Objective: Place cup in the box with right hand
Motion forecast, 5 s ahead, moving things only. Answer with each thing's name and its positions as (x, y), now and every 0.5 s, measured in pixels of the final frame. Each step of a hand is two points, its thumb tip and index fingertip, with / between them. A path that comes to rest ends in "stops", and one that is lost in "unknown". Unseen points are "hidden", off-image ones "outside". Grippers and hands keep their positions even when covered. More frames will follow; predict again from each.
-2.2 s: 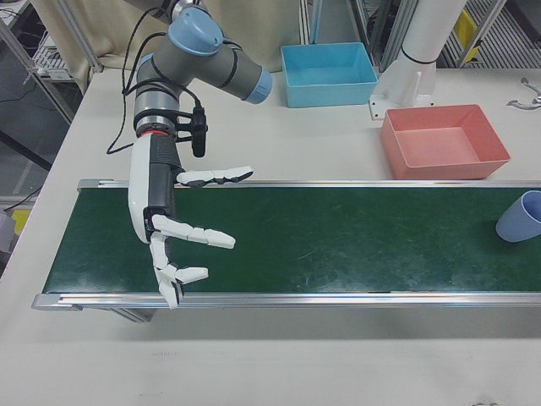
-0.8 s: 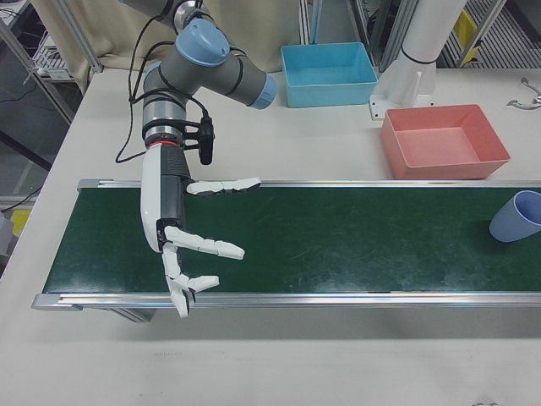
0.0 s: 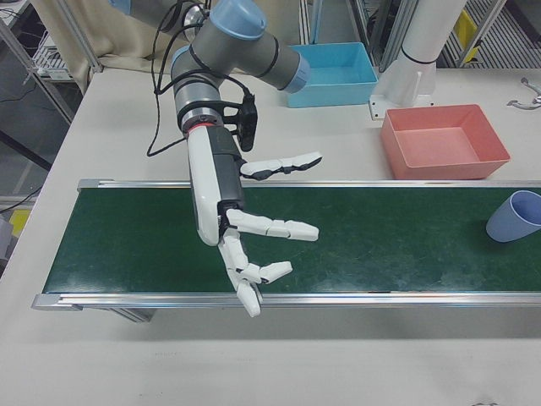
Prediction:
blue plastic cup: (515, 216) (513, 216) (511, 216) (510, 216) (508, 216) (505, 216) (503, 216) (500, 216) (498, 216) (495, 216) (493, 216)
white five-fingered robot hand: (321, 156)/(318, 234) (321, 150)/(318, 225) (320, 144)/(318, 216) (331, 150)/(331, 216) (356, 171)/(359, 227) (357, 183)/(357, 237) (320, 183)/(309, 244) (344, 184)/(338, 244) (368, 184)/(368, 244) (392, 185)/(397, 244) (377, 179)/(384, 247)

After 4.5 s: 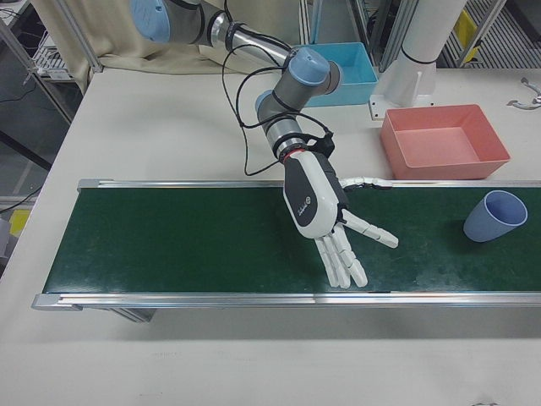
blue plastic cup: (495, 216) (493, 216) (490, 216) (487, 216) (485, 216) (482, 216) (479, 216) (477, 216) (475, 216) stops
white five-fingered robot hand: (392, 185)/(397, 244) (378, 179)/(384, 247) (367, 174)/(375, 250) (380, 176)/(390, 246) (393, 178)/(404, 242) (413, 181)/(426, 244) (436, 186)/(453, 248) (453, 189)/(472, 250) (457, 186)/(476, 247) (460, 184)/(480, 243) (459, 184)/(480, 242)

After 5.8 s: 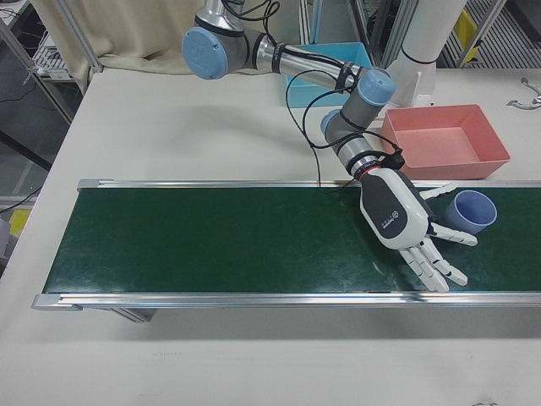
blue plastic cup: (467, 216) (465, 215) (463, 214) (461, 213) (460, 211) (462, 201) (474, 175) (491, 141) (508, 107) (496, 110) (471, 128)
white five-fingered robot hand: (456, 185)/(477, 242) (456, 185)/(477, 242) (457, 184)/(477, 240) (459, 181)/(477, 237) (460, 178)/(477, 233) (470, 167)/(484, 223) (483, 141)/(498, 194) (496, 109)/(516, 157) (509, 77)/(534, 120) (504, 66)/(531, 109) (490, 64)/(519, 109)

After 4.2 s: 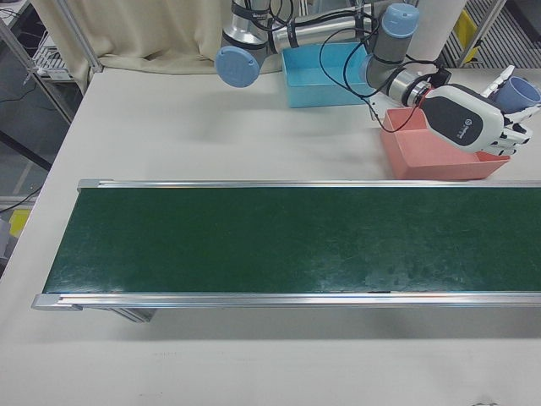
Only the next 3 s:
blue plastic cup: (513, 97) (488, 115) (464, 133) (452, 150) (473, 159) stops
white five-fingered robot hand: (513, 67)/(539, 108) (500, 65)/(527, 109) (486, 64)/(515, 109) (480, 60)/(513, 107) (470, 69)/(502, 115) (397, 115)/(407, 171) (323, 161)/(312, 226)

